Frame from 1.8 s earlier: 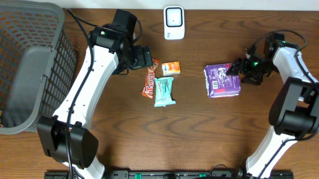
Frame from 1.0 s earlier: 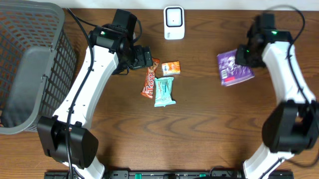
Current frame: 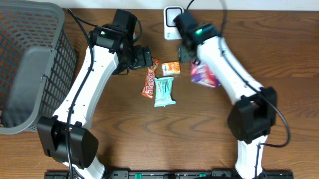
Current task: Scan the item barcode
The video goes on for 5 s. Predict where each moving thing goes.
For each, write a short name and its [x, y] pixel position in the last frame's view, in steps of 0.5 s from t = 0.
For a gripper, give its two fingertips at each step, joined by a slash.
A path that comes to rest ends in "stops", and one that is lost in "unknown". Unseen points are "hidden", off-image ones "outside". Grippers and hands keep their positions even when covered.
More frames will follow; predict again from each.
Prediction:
purple and pink packet: [205, 73] [198, 73] [191, 64] [186, 49] [176, 9] [192, 11] [246, 28] [293, 55] [302, 65] stops
small orange tissue pack: [171, 68] [169, 68] [166, 69] [161, 69] stops
right gripper: [181, 60]/[196, 63] [196, 60]/[211, 65] [198, 55]/[210, 59] [193, 45]/[197, 48] [185, 5]/[188, 9] [200, 7]/[203, 11] [252, 26]/[255, 29] [291, 50]/[294, 53] [277, 53]/[288, 60] [212, 54]/[230, 59] [172, 76]/[186, 78]

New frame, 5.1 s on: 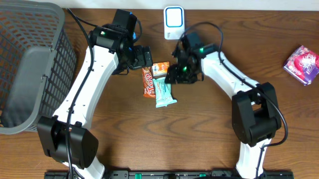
teal wipes packet: [163, 92] [164, 92] [201, 82] [233, 85] [240, 86] [240, 86] [224, 81] [205, 75] [203, 78] [216, 88] [216, 88]
right gripper: [166, 81]/[178, 83] [166, 93]/[170, 94] [195, 84]/[198, 85] [200, 89]/[210, 81] [205, 85]/[217, 77] [219, 87]/[232, 82] [214, 81]/[223, 80] [203, 73]/[207, 76] [206, 76]/[211, 79] [227, 84]/[235, 91] [221, 80]/[234, 87]

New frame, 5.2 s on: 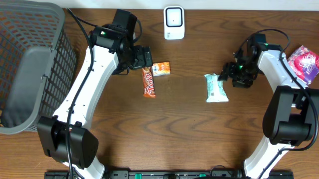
teal wipes packet: [216, 88] [215, 89] [229, 86] [240, 84] [237, 85] [236, 85] [236, 85] [231, 85] [223, 84] [227, 75] hidden
right gripper: [219, 78]/[233, 86] [214, 83]/[219, 86] [221, 81]/[226, 83] [224, 78]/[229, 79] [208, 68]/[219, 70] [220, 58]/[237, 60] [245, 72]/[260, 80] [232, 78]/[242, 86] [222, 79]/[226, 82] [215, 72]/[220, 71] [189, 81]/[200, 74]

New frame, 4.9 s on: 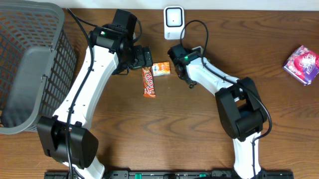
teal wipes packet: hidden [202, 77] [202, 77] [200, 78] [194, 48] [193, 29] [195, 22] [198, 16] [219, 24] [253, 43] [281, 58]
right gripper: [191, 87]/[200, 77] [182, 61]/[198, 64] [195, 67]/[210, 73] [199, 75]/[205, 79] [195, 48]/[198, 50] [194, 30]/[197, 33] [196, 24]/[199, 27] [198, 19]/[201, 22] [216, 23]/[223, 29] [245, 34]/[258, 44] [256, 44]/[273, 56]

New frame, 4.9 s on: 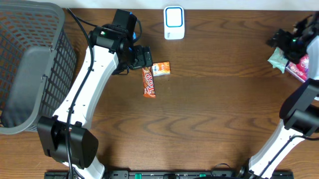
small orange tissue pack: [161, 69] [161, 69] [161, 69] [161, 69] [168, 72] [177, 76] [182, 79] [181, 79] [181, 79] [178, 75] [182, 66]
right gripper: [269, 43]/[286, 57] [206, 48]/[223, 54] [167, 57]/[182, 64] [159, 65]/[171, 74] [167, 70]/[176, 77] [178, 74]/[183, 79] [183, 77]/[188, 80] [181, 78]/[192, 82] [183, 76]/[194, 82] [181, 73]/[187, 77] [184, 64]/[187, 67]

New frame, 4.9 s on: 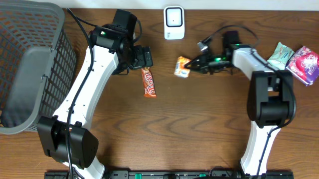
small orange tissue pack: [182, 67] [182, 63] [182, 60] [180, 50] [174, 17] [179, 11] hidden hidden hidden [283, 60] [283, 60]
right gripper: [184, 65]/[187, 68] [184, 62]/[186, 64] [184, 58]/[185, 60] [182, 49]/[184, 51] [172, 18]/[176, 18] [177, 11]/[181, 11] [178, 10]/[182, 10] [215, 23]/[219, 23] [268, 47]/[272, 48] [267, 53]/[281, 56] [244, 43]/[262, 52]

